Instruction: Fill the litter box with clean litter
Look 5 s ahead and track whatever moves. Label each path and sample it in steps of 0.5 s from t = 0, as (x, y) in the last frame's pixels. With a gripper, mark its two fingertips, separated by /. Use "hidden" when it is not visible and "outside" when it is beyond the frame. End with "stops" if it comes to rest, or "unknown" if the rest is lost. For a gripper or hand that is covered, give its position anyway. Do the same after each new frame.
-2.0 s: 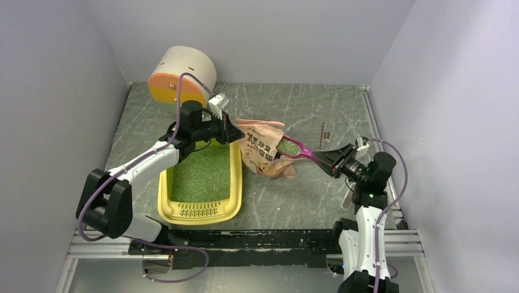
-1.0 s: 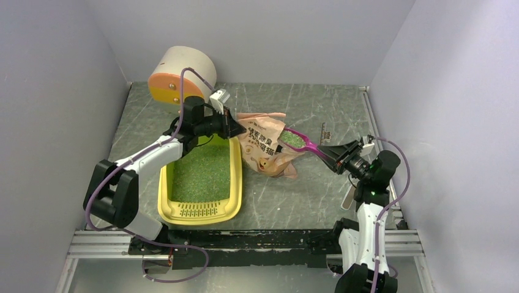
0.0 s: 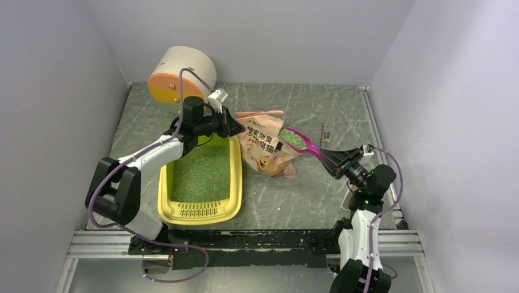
magenta plastic scoop: (301, 143) (301, 142) (300, 142) (300, 142) (296, 143) (288, 147) (278, 152) (265, 160) (242, 175) (224, 184) (216, 179)
robot's right gripper: (320, 150)/(318, 153) (320, 149)/(319, 152) (321, 150)/(319, 153) (320, 150)/(319, 153) (317, 151)/(316, 154) (310, 152)/(309, 154) (303, 155)/(302, 158) (288, 162)/(288, 164) (258, 178)/(259, 180) (235, 178)/(237, 179) (218, 177)/(221, 178)

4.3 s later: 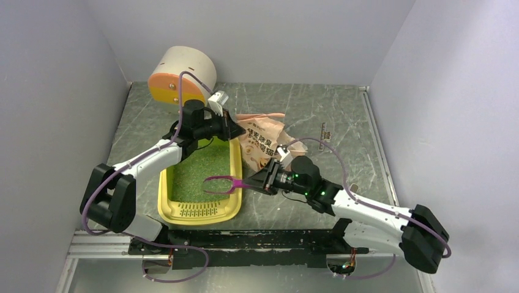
magenta plastic scoop: (226, 185) (219, 181) (211, 176) (205, 169) (201, 158) (198, 148) (200, 147) (214, 146) (223, 153) (235, 157) (246, 161)
robot's right gripper: (243, 181)/(245, 183) (222, 178)/(225, 179) (222, 175)/(226, 176) (213, 170)/(217, 170) (209, 153)/(213, 154) (202, 151)/(206, 152) (207, 151)/(211, 152) (222, 151)/(227, 151) (229, 157)/(234, 157) (231, 185)/(235, 184) (239, 179)/(244, 176)

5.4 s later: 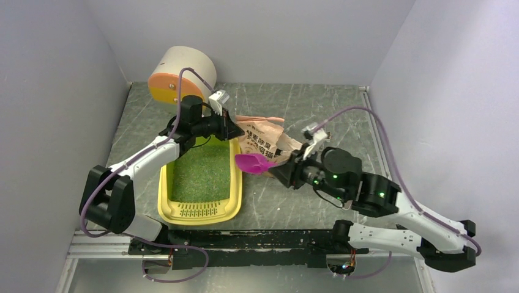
magenta plastic scoop: (256, 164) (284, 155) (293, 151) (288, 152) (283, 152) (279, 153) (274, 154) stops
robot's left gripper: (243, 131)/(244, 131) (243, 133)/(243, 133) (243, 136)/(243, 136) (243, 138)/(244, 138) (242, 140)/(243, 140) (242, 141)/(242, 141) (241, 140)/(242, 141) (239, 121)/(247, 129) (248, 126)/(253, 135) (252, 132)/(253, 133) (250, 132)/(250, 132)
robot's right gripper: (270, 167)/(275, 165) (298, 159)/(304, 158) (306, 156)/(312, 155) (294, 161)/(300, 159) (294, 149)/(300, 148) (282, 154)/(287, 153) (281, 155)/(286, 155) (278, 160)/(283, 159) (278, 160)/(283, 159) (282, 157)/(286, 157) (284, 156)/(289, 155)

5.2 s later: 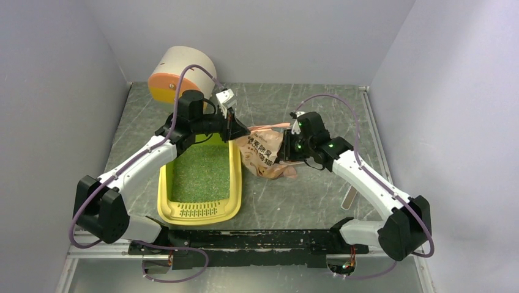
magenta plastic scoop: (270, 153) (269, 154) (272, 152) (280, 149) (291, 149) (291, 152) (293, 151) (294, 151) (295, 152) stops
robot's right gripper: (277, 156)/(282, 156) (274, 153)/(278, 154) (276, 152)/(278, 154) (290, 147)/(291, 149) (305, 149)/(305, 151) (309, 152)/(309, 155) (307, 152)/(307, 155) (304, 154)/(304, 157) (309, 154)/(308, 157) (312, 159)/(311, 163) (311, 161)/(309, 164)

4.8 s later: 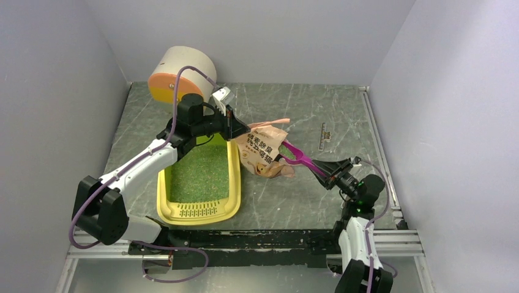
magenta plastic scoop: (297, 155) (296, 153) (297, 149) (298, 145) (295, 144) (289, 144) (272, 153) (248, 165) (227, 173) (210, 171) (199, 169)
robot's right gripper: (312, 161)/(310, 164) (312, 158)/(311, 161) (315, 155)/(314, 159) (317, 152)/(317, 155) (317, 149)/(316, 152) (313, 151)/(311, 154) (296, 156)/(295, 158) (272, 164)/(272, 166) (246, 175)/(248, 177) (223, 169)/(226, 171) (211, 158)/(215, 160)

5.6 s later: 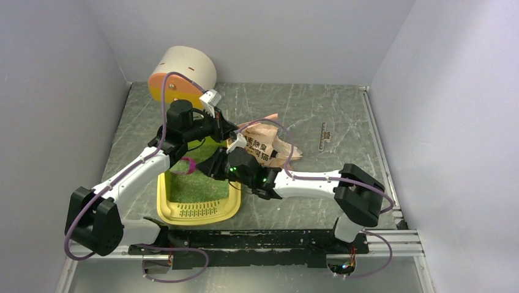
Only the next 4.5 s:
magenta plastic scoop: (186, 166) (197, 185) (221, 189) (227, 167) (209, 169) (223, 171) (255, 163) (285, 150) (293, 147) (287, 151)
robot's right gripper: (197, 166)/(201, 166) (211, 183)/(214, 183) (234, 187)/(238, 187) (240, 169)/(245, 169) (216, 167)/(221, 166) (236, 168)/(240, 166) (267, 170)/(272, 168) (295, 154)/(301, 153) (298, 149)/(304, 148) (292, 159)/(298, 157)

